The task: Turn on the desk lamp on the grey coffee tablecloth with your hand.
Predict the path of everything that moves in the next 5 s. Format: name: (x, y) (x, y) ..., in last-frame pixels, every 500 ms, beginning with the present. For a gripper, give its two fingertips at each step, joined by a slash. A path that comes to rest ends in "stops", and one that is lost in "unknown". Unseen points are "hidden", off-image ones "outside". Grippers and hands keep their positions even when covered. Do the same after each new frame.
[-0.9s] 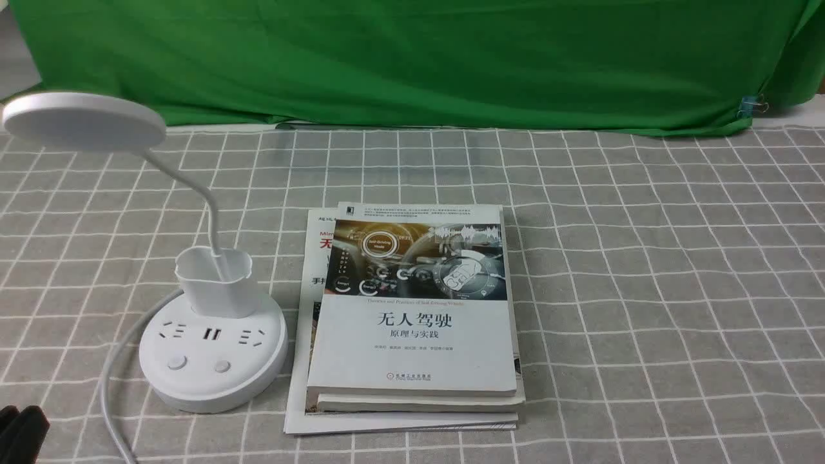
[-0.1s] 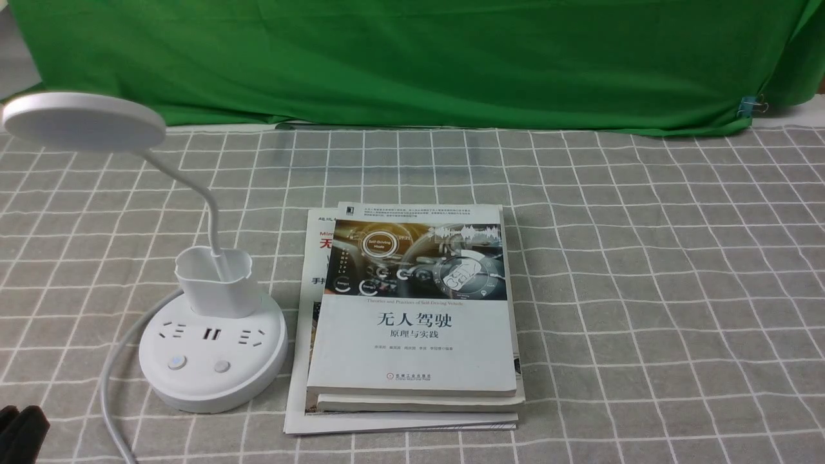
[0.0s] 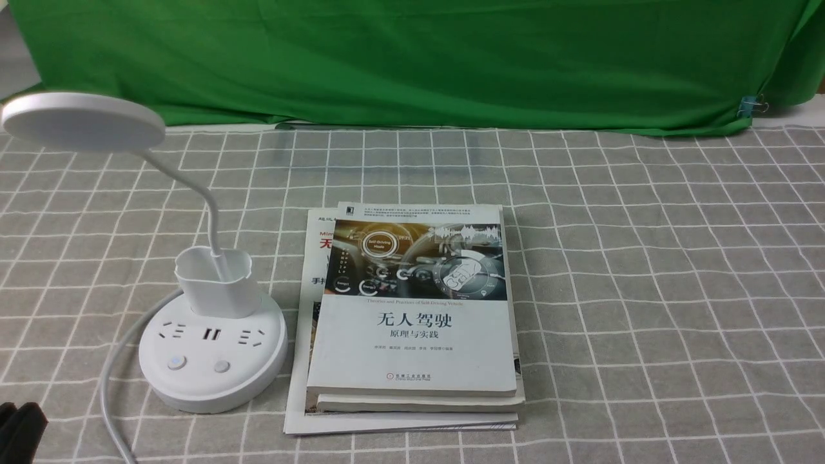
robot's left gripper: (22, 416)/(36, 417) outside outside (12, 314)/(27, 314) (154, 357)/(164, 356) (216, 352)/(218, 353) (223, 350)/(224, 350) (222, 351)/(223, 351) (221, 352)/(223, 353) (224, 355)/(226, 356) (217, 349)/(218, 350)

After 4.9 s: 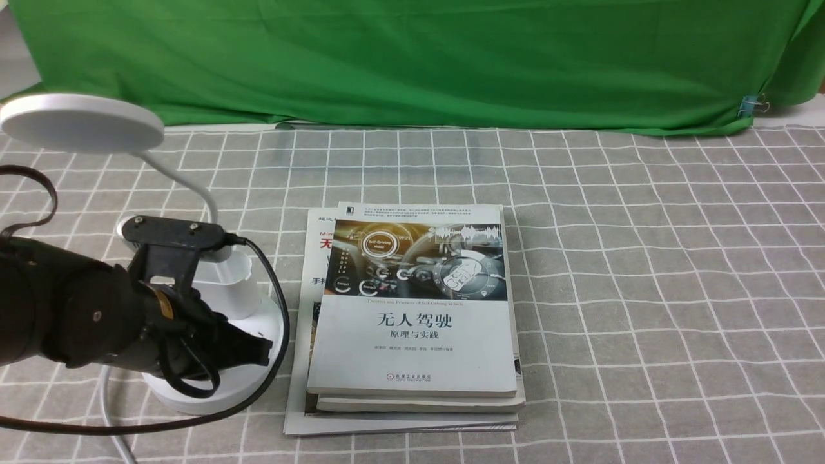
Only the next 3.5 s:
robot's left gripper: (223, 353)/(225, 353) (168, 370)/(169, 370) (69, 330)/(72, 331) (32, 324)/(35, 325) (21, 374)/(24, 374) (38, 413)/(41, 413) (25, 411)/(28, 412) (13, 411)/(16, 411)

